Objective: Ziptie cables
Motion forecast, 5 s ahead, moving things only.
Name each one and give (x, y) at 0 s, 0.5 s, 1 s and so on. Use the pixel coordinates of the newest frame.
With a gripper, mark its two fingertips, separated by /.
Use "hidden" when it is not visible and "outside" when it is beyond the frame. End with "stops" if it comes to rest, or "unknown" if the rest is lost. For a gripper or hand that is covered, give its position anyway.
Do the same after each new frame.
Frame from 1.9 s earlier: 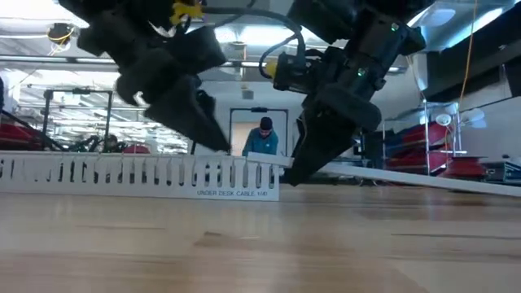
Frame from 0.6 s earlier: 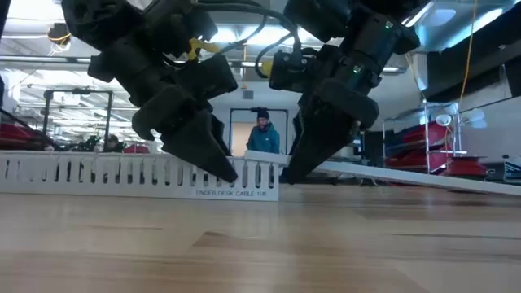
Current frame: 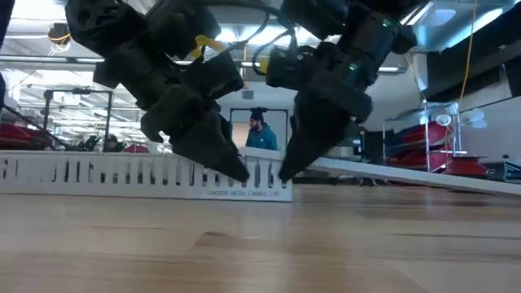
white slotted cable duct: (147, 176) (146, 175) (143, 175) (143, 175) (142, 176) (136, 176) (129, 175) stops
long white duct cover: (380, 172) (381, 172) (379, 173) (379, 173) (377, 168) (369, 164) (359, 161) (351, 162) stops
left gripper: (246, 181)/(244, 174) (247, 179)/(245, 173) (234, 177)/(235, 169) (251, 145)/(254, 141) (244, 150)/(248, 148) (228, 154)/(233, 152) (210, 154)/(217, 152) (175, 161)/(186, 160) (162, 147)/(172, 146) (183, 115)/(188, 112) (153, 133)/(176, 138)
right gripper: (282, 181)/(281, 177) (283, 182)/(282, 177) (277, 182)/(277, 177) (277, 182)/(277, 177) (274, 182)/(274, 177) (258, 179)/(259, 175) (240, 177)/(242, 173) (223, 175)/(227, 171) (217, 173)/(221, 169) stops

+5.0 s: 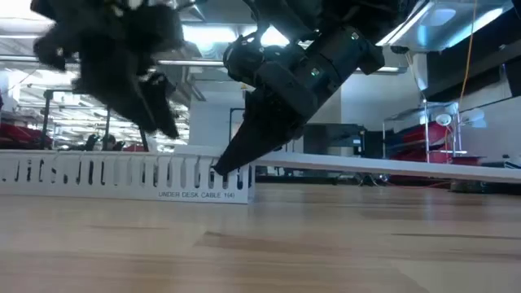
left gripper: (153, 133)/(176, 138) (157, 174)/(175, 167) (167, 175)/(181, 167) (177, 176)/(186, 168) (186, 177)/(191, 168) (185, 178)/(190, 168) (185, 178)/(189, 168) (181, 179)/(187, 169) (173, 181)/(181, 170) stops
right gripper: (217, 174)/(222, 170) (218, 175)/(223, 171) (221, 177)/(225, 173) (223, 180)/(227, 175) (225, 182)/(229, 177) (229, 180)/(230, 174) (232, 177)/(231, 172) (226, 175)/(226, 170) (208, 173)/(212, 169) stops

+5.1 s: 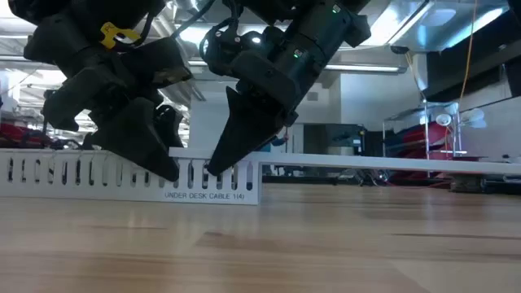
left gripper: (175, 181)/(183, 170) (165, 171)/(181, 165) (159, 160)/(180, 159) (152, 154)/(179, 156) (121, 154)/(164, 157) (94, 153)/(145, 155) (111, 151)/(148, 151) (117, 155)/(153, 156) (123, 159)/(158, 162) (128, 166)/(157, 166) (133, 173)/(155, 170)

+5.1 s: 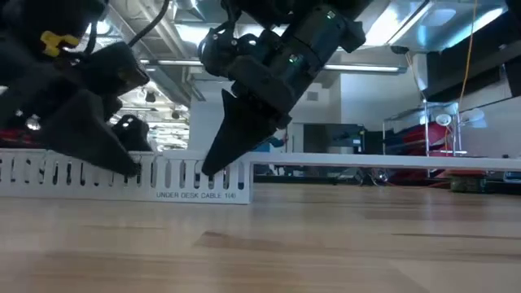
white slotted cable duct: (125, 177) (131, 177) (137, 177) (140, 177) (142, 177) (142, 177) (142, 177) (143, 177) (143, 176) (142, 176) (155, 177)
left gripper: (134, 175)/(155, 171) (152, 179)/(165, 173) (171, 184)/(176, 175) (185, 184)/(188, 175) (198, 184)/(200, 175) (170, 132)/(188, 136) (137, 143)/(162, 148) (134, 176)/(152, 169) (134, 183)/(147, 173) (134, 183)/(147, 173) (159, 184)/(166, 174)

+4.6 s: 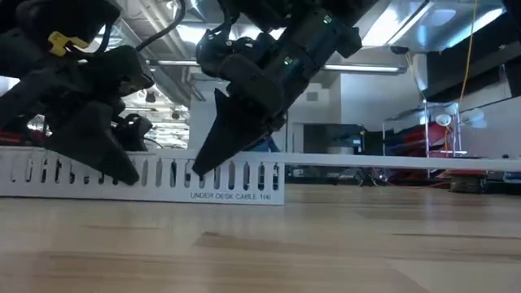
white slotted cable duct: (142, 176) (159, 177) (163, 177) (160, 177) (160, 177) (161, 177) (161, 177) (160, 177) (160, 177) (160, 177) (171, 177)
left gripper: (134, 183)/(147, 173) (165, 184)/(171, 175) (162, 170)/(171, 165) (135, 145)/(155, 149) (119, 151)/(151, 157) (115, 150)/(147, 157) (100, 146)/(139, 158) (105, 139)/(136, 147) (111, 154)/(134, 155) (115, 174)/(131, 168) (134, 178)/(143, 170)
right gripper: (195, 175)/(200, 170) (201, 176)/(205, 171) (200, 176)/(205, 171) (195, 177)/(199, 172) (195, 177)/(199, 172) (195, 177)/(199, 172) (194, 177)/(199, 172) (194, 177)/(199, 172) (193, 177)/(198, 172) (193, 177)/(198, 172) (179, 173)/(185, 169)

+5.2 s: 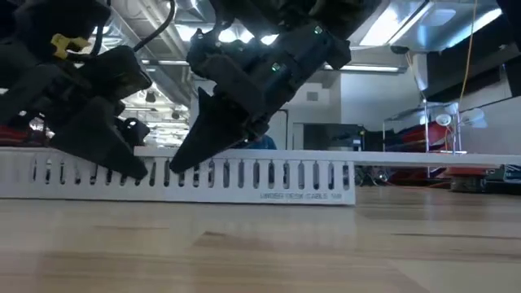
white slotted cable duct: (177, 177) (186, 177) (180, 177) (181, 177) (182, 177) (186, 177) (190, 177) (187, 177) stops
left gripper: (143, 177)/(149, 170) (151, 181)/(160, 171) (115, 164)/(142, 161) (88, 165)/(118, 164) (89, 179)/(113, 171) (92, 180)/(114, 172) (96, 181)/(114, 172) (99, 178)/(114, 170) (108, 190)/(120, 178) (110, 194)/(121, 181) (110, 195)/(121, 181)

